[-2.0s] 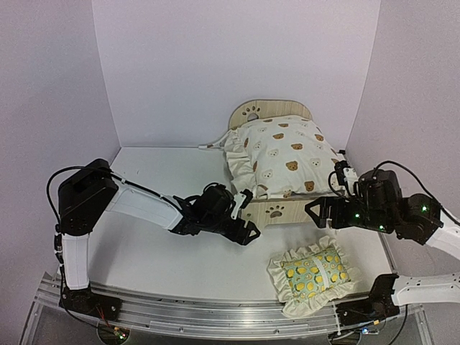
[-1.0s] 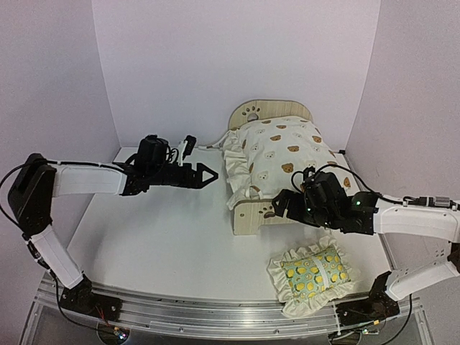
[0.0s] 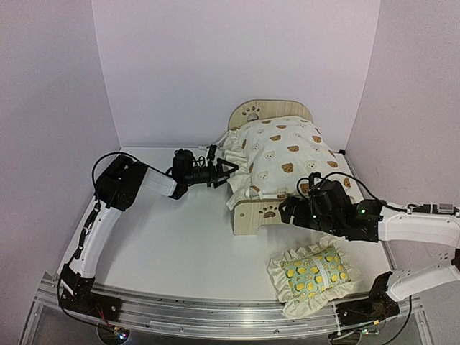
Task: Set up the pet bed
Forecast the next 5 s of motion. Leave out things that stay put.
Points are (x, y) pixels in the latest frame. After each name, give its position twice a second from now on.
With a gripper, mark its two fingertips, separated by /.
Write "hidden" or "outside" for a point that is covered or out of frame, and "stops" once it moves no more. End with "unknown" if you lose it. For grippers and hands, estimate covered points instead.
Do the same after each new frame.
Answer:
wooden pet bed frame: (282, 172) (285, 172) (280, 176) (275, 179) (270, 183) (251, 178) (225, 172) (216, 172) (216, 174) (216, 175) (218, 178)
white bear-print cushion: (283, 161) (286, 161) (281, 166) (276, 171) (270, 177) (252, 174) (226, 169) (218, 168) stops
robot's left gripper: (231, 177)/(237, 168) (246, 178)/(248, 170) (244, 178)/(248, 169) (249, 184)/(255, 175) (237, 202)/(245, 194) (222, 208)/(232, 200) (202, 206)/(213, 198) (197, 206)/(208, 197) (199, 207)/(208, 197) (201, 207)/(209, 197) (203, 208)/(210, 197)
robot's right gripper: (280, 207)/(307, 214) (291, 205)/(316, 213) (297, 207)/(322, 214) (298, 209)/(324, 216) (300, 217)/(325, 223) (293, 221)/(318, 227) (273, 213)/(300, 214) (266, 207)/(294, 206) (266, 202)/(293, 199) (266, 200)/(294, 198) (267, 198)/(294, 197)

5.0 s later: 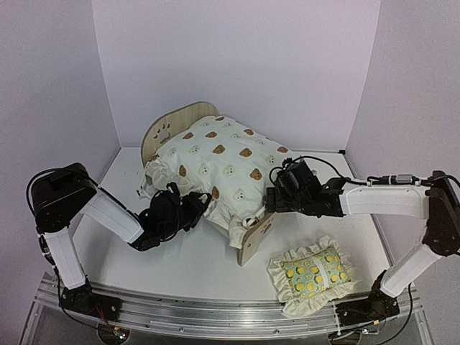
wooden pet bed frame: (218, 178) (217, 180) (214, 185) (203, 201) (201, 203) (200, 199) (199, 192) (202, 175) (202, 175) (202, 174) (209, 170)
white bear-print cushion: (219, 172) (219, 173) (215, 178) (206, 194) (204, 196) (201, 191) (199, 184) (202, 167) (202, 167) (203, 167) (212, 162)
robot's left gripper: (203, 208)/(210, 197) (203, 208)/(211, 197) (194, 216)/(215, 207) (175, 241)/(200, 237) (165, 239)/(188, 236) (162, 236)/(180, 225) (161, 226)/(178, 213) (150, 204)/(176, 199) (118, 154)/(146, 151) (102, 150)/(124, 144) (120, 148)/(137, 145)
robot's right gripper: (267, 198)/(294, 197) (267, 198)/(294, 196) (261, 205)/(289, 200) (245, 209)/(273, 206) (249, 257)/(278, 251) (232, 257)/(260, 250) (234, 246)/(261, 240) (262, 202)/(290, 202) (231, 234)/(260, 225) (229, 240)/(255, 231) (268, 226)/(286, 222)

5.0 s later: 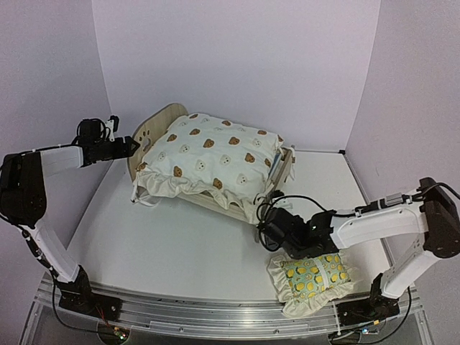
wooden pet bed frame: (208, 170) (215, 169) (214, 172) (214, 178) (219, 180) (224, 182) (230, 183) stops
white bear-print cushion: (212, 162) (217, 162) (214, 164) (216, 171) (221, 173) (226, 175) (231, 176) (231, 176) (231, 176) (233, 175) (238, 173)
robot's left gripper: (120, 148)/(137, 145) (139, 157)/(143, 156) (138, 170)/(140, 170) (132, 181)/(141, 179) (136, 184)/(140, 183) (146, 190)/(149, 189) (149, 191)/(152, 191) (149, 191)/(152, 191) (148, 194)/(155, 193) (145, 193)/(156, 193) (150, 183)/(159, 183)
robot's right gripper: (268, 226)/(286, 222) (296, 214)/(317, 211) (260, 206)/(281, 199) (172, 219)/(193, 209) (153, 210)/(176, 201) (159, 209)/(182, 202) (164, 207)/(178, 203) (160, 206)/(172, 203) (166, 203)/(167, 203) (164, 186)/(165, 186) (171, 163)/(171, 162)

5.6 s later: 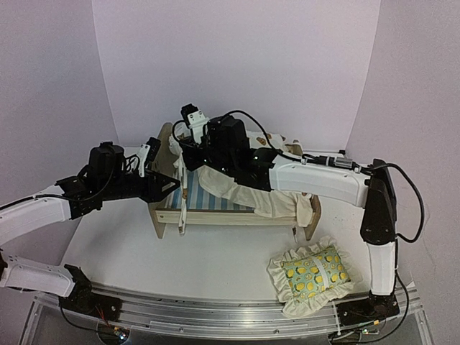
robot's left gripper: (170, 180)/(179, 183) (173, 182)/(183, 186) (179, 180)/(186, 182) (188, 181)/(196, 184) (188, 163)/(188, 163) (179, 150)/(179, 150) (171, 141)/(171, 141) (163, 153)/(163, 153) (150, 167)/(159, 170) (139, 179)/(166, 184) (133, 176)/(158, 177)
robot's right gripper: (182, 142)/(183, 142) (183, 144)/(184, 143) (184, 147)/(185, 146) (185, 145)/(186, 145) (190, 144)/(191, 143) (190, 145)/(191, 144) (189, 143)/(190, 143) (187, 149)/(187, 149) (185, 164)/(186, 164) (184, 171)/(185, 171) (174, 186)/(174, 186)

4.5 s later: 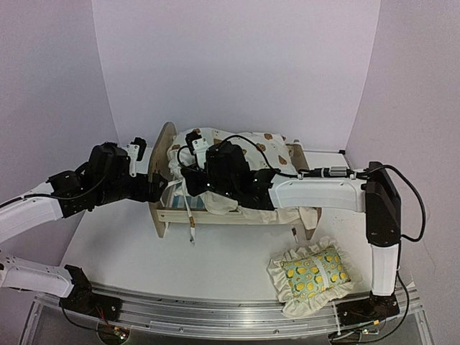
wooden pet bed frame: (232, 184) (232, 184) (232, 184) (232, 184) (232, 184) (234, 184) (234, 184) (236, 184) (238, 184) (241, 184) (242, 185)
robot's left gripper: (138, 179)/(166, 183) (133, 176)/(158, 177) (142, 173)/(161, 174) (151, 179)/(158, 180) (152, 179)/(155, 179) (156, 176)/(159, 177) (156, 173)/(159, 174) (158, 169)/(161, 170) (158, 168)/(161, 169) (161, 165)/(164, 165) (162, 165)/(164, 165)
robot's right gripper: (185, 170)/(186, 170) (173, 188)/(174, 188) (176, 178)/(177, 177) (181, 193)/(185, 191) (179, 193)/(194, 184) (195, 247)/(203, 235) (185, 253)/(192, 242) (175, 244)/(181, 237) (169, 225)/(178, 218) (170, 226)/(178, 219) (166, 219)/(175, 213)

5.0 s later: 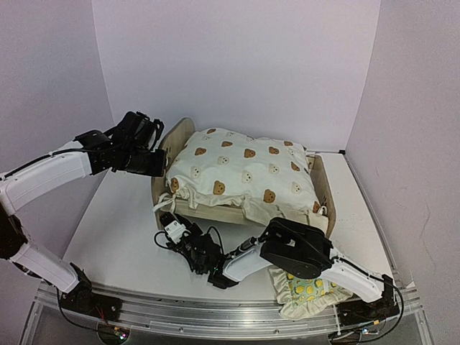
wooden pet bed frame: (242, 185) (244, 185) (244, 187) (244, 187) (244, 187) (245, 187) (247, 189) (248, 191) (249, 193) stops
white bear-print cushion: (244, 175) (244, 176) (245, 177) (245, 177) (245, 177) (246, 177) (247, 180) (249, 182) (250, 185) stops
robot's left gripper: (162, 165)/(164, 165) (162, 163)/(164, 163) (162, 163)/(165, 163) (162, 161)/(165, 162) (162, 161)/(164, 162) (162, 162)/(165, 162) (165, 165)/(168, 166) (167, 169)/(170, 170) (169, 174)/(171, 174) (169, 177)/(172, 177) (165, 189)/(176, 191)
robot's right gripper: (167, 218)/(175, 212) (168, 219)/(181, 210) (170, 216)/(180, 209) (169, 215)/(175, 210) (171, 214)/(171, 214) (177, 227)/(177, 227) (173, 246)/(173, 246) (175, 256)/(175, 256) (179, 269)/(179, 269) (190, 275)/(190, 275) (186, 273)/(186, 273)

